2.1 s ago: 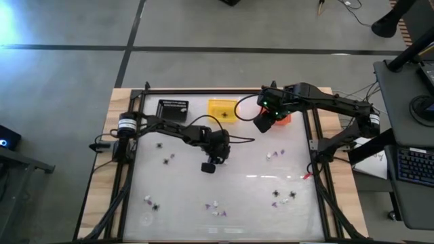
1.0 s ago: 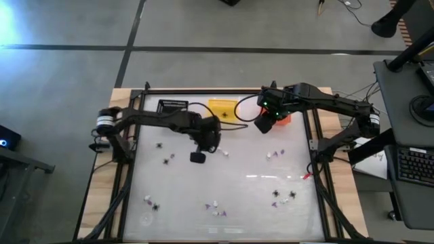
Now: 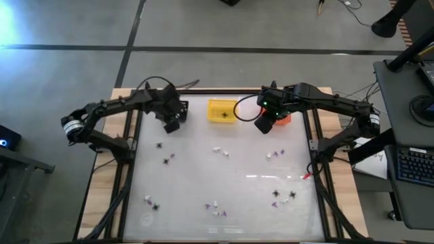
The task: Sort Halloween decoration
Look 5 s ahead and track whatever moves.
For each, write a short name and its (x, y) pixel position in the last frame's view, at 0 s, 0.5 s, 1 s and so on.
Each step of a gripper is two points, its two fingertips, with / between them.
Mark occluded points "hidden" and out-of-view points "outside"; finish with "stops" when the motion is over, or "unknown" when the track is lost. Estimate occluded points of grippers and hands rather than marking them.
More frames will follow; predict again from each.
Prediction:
robot's left gripper: (173, 116)/(173, 116) (170, 111)/(170, 111) (169, 109)/(171, 112) (168, 110)/(170, 115) (177, 108)/(179, 113) (174, 109)/(176, 114) (167, 110)/(169, 116) (165, 110)/(167, 115) (164, 110)/(165, 116) (162, 112)/(163, 118) (160, 114)/(161, 119)
robot's right gripper: (265, 118)/(267, 115) (263, 117)/(266, 115) (263, 117)/(266, 114) (263, 117)/(266, 114) (265, 126)/(268, 123) (268, 141)/(272, 137) (272, 158)/(277, 155) (269, 178)/(275, 175) (260, 198)/(266, 195) (238, 213)/(241, 207) (224, 215)/(227, 209)

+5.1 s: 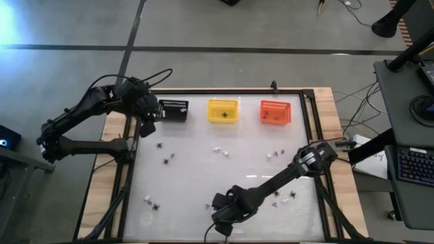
robot's right gripper: (224, 215)/(226, 209) (224, 213)/(227, 207) (224, 213)/(227, 208) (223, 212)/(228, 209) (222, 214)/(227, 210) (223, 215)/(226, 212) (224, 215)/(224, 214) (238, 203)/(238, 203) (249, 182)/(249, 182) (256, 152)/(256, 152) (270, 128)/(270, 128)

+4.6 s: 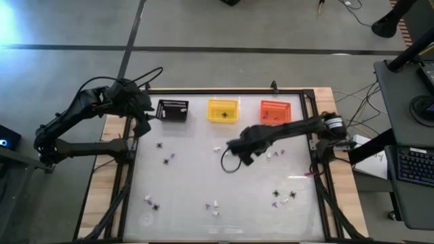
robot's right gripper: (260, 146)/(260, 146) (271, 125)/(271, 125) (274, 115)/(274, 115) (276, 112)/(276, 112) (275, 112)/(277, 111) (272, 108)/(276, 105) (274, 116)/(279, 113) (268, 139)/(274, 137) (271, 162)/(278, 162) (280, 183)/(287, 183) (285, 190)/(292, 191)

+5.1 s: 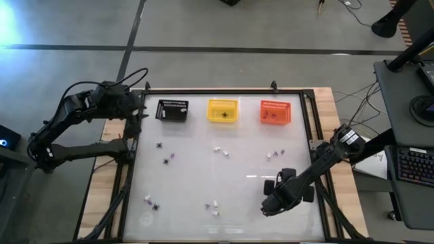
robot's left gripper: (146, 109)/(148, 115) (146, 109)/(148, 115) (146, 109)/(148, 115) (146, 109)/(148, 115) (146, 109)/(148, 115) (146, 109)/(147, 115) (145, 109)/(147, 115) (145, 109)/(147, 115) (141, 101)/(144, 107) (140, 103)/(143, 108) (138, 105)/(142, 110)
robot's right gripper: (285, 191)/(292, 192) (288, 193)/(294, 194) (290, 196)/(296, 197) (295, 195)/(298, 195) (297, 196)/(297, 196) (298, 197)/(298, 197) (293, 198)/(293, 198) (273, 187)/(273, 187) (261, 167)/(261, 167) (252, 144)/(252, 144) (242, 121)/(242, 121)

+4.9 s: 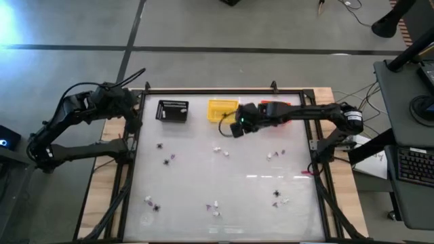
robot's left gripper: (139, 104)/(142, 110) (136, 107)/(140, 112) (136, 108)/(139, 113) (136, 108)/(139, 113) (136, 108)/(140, 113) (141, 119)/(145, 123) (156, 135)/(158, 139) (163, 145)/(165, 149) (167, 152)/(169, 156) stops
robot's right gripper: (244, 126)/(244, 126) (236, 107)/(236, 107) (230, 111)/(230, 111) (225, 110)/(225, 110) (222, 109)/(224, 107) (230, 105)/(232, 103) (241, 105)/(244, 103) (251, 105)/(254, 102) (250, 108)/(253, 106) (246, 122)/(249, 120) (244, 130)/(247, 128)

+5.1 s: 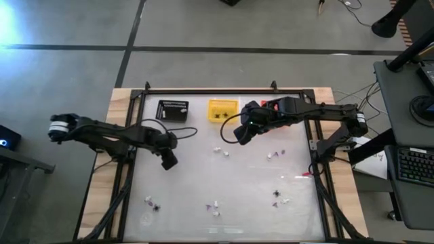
purple witch hat: hidden hidden hidden hidden (195, 147) (203, 141) hidden hidden hidden hidden hidden
robot's left gripper: (170, 151)/(173, 156) (172, 152)/(175, 156) (173, 155)/(173, 156) (179, 157)/(179, 157) (195, 145)/(195, 145) (204, 137)/(204, 137) (207, 134)/(207, 134) stops
robot's right gripper: (244, 129)/(247, 127) (244, 129)/(248, 127) (245, 130)/(248, 127) (244, 132)/(247, 129) (230, 139)/(232, 136) (214, 134)/(216, 132) (208, 135)/(211, 133) stops

